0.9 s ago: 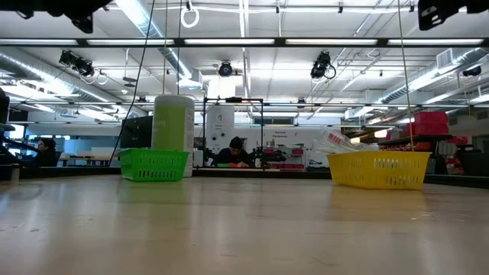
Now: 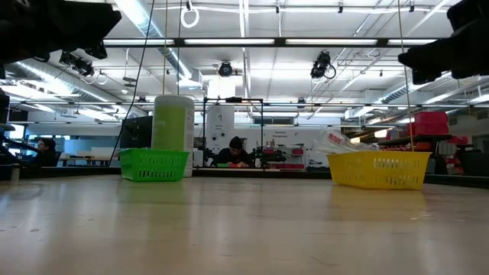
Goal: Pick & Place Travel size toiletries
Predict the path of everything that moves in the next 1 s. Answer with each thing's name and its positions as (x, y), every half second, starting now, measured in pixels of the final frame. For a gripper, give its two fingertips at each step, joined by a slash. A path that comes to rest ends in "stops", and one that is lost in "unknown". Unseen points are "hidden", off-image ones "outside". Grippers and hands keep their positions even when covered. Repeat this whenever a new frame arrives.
robot's left gripper: (120, 15)/(112, 8) (123, 43)/(114, 36) (117, 66)/(106, 60)
robot's right gripper: (409, 54)/(401, 58) (399, 61)/(392, 64) (399, 61)/(392, 64)

